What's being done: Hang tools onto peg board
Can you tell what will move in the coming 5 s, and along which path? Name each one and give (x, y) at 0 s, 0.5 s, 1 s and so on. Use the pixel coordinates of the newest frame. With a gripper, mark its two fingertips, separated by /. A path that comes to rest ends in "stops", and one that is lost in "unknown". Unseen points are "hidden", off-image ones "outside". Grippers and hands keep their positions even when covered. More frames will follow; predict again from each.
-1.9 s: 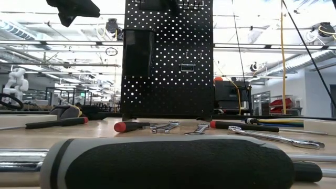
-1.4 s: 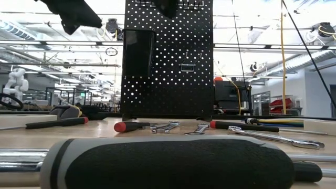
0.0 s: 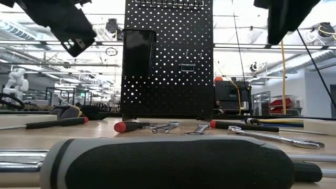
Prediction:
robot's left gripper: (95, 35)/(91, 28) (96, 11)/(96, 4) outside outside (55, 8)/(50, 2) (87, 10)/(87, 5) (111, 26)/(114, 14) (113, 59)/(117, 50) (98, 87)/(103, 82) (81, 108)/(86, 106) (74, 125)/(78, 126)
robot's right gripper: (285, 33)/(272, 43) outside/(276, 13) outside/(248, 11) outside outside/(170, 22) (219, 70)/(220, 73) (242, 78)/(236, 81) (219, 57)/(221, 66) (213, 52)/(216, 62) stops

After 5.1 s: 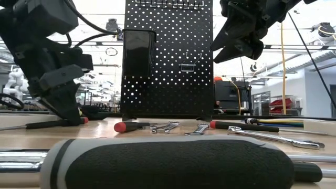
black screwdriver with red cap: (44, 124) (56, 117) (100, 76) (122, 17) (118, 9) (116, 5) hidden hidden hidden hidden hidden
robot's left gripper: (74, 126)/(78, 127) (86, 121)/(87, 121) (141, 57)/(142, 55) outside outside outside outside outside outside outside outside
robot's right gripper: (211, 50)/(215, 61) (211, 50)/(215, 61) (215, 43)/(220, 60) outside/(201, 4) outside outside outside outside outside outside outside

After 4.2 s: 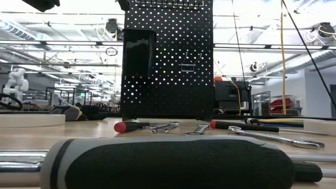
black screwdriver with red cap: hidden hidden hidden (144, 5) (144, 28) (143, 51) stops
robot's left gripper: outside outside (120, 2)/outside (107, 13)/(105, 4) (109, 16)/(107, 7) (109, 16)/(107, 6) (116, 25)/(116, 16) (58, 45)/(39, 28) (80, 43)/(65, 25) (90, 45)/(78, 29) (105, 45)/(98, 31)
robot's right gripper: outside outside outside outside outside outside outside outside/(193, 11) (223, 81)/(222, 82) (218, 114)/(221, 113) (228, 139)/(229, 138)

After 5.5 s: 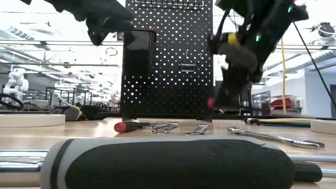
black screwdriver with red cap: (259, 110) (223, 16) hidden hidden hidden hidden hidden hidden hidden hidden (150, 2)
robot's left gripper: (133, 28)/(132, 18) (132, 30)/(130, 21) outside outside outside outside outside outside outside (134, 4)/outside (110, 34)/(107, 22)
robot's right gripper: (218, 103)/(219, 103) outside outside outside outside outside outside outside outside outside outside

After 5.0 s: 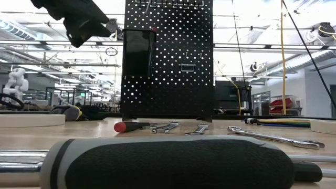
black screwdriver with red cap: (150, 2) (148, 18) (145, 34) (142, 49) stops
black screwdriver with red cap: (141, 126) (141, 126) (141, 126) (141, 126) (141, 126) (141, 126) (140, 126) (138, 125) (133, 100) (123, 50) hidden
silver combination wrench: (165, 127) (165, 127) (165, 127) (165, 127) (165, 127) (165, 127) (165, 127) (168, 127) (172, 128) stops
robot's left gripper: (110, 34)/(107, 22) (108, 34)/(106, 22) (108, 34)/(106, 21) (108, 35)/(105, 23) (112, 74)/(114, 65) (127, 103)/(133, 96) (130, 117)/(139, 115) (121, 138)/(129, 137) (103, 120)/(104, 121) (113, 32)/(113, 30) outside
robot's right gripper: outside outside outside/(152, 2) outside (177, 18)/(182, 31) (182, 35)/(189, 44) (196, 44)/(200, 50) (211, 46)/(210, 50) (203, 37)/(203, 43) outside/(170, 8) outside

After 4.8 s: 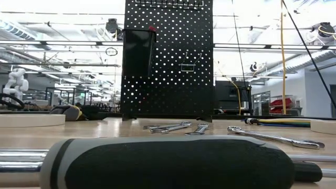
black screwdriver with red cap: hidden hidden (125, 4) (143, 3) (161, 2) hidden hidden hidden (140, 5) (140, 33) (139, 49)
robot's left gripper: outside outside (121, 1)/outside outside outside outside outside outside outside outside outside
robot's right gripper: outside outside outside outside outside outside outside outside outside (139, 6)/(141, 7) outside

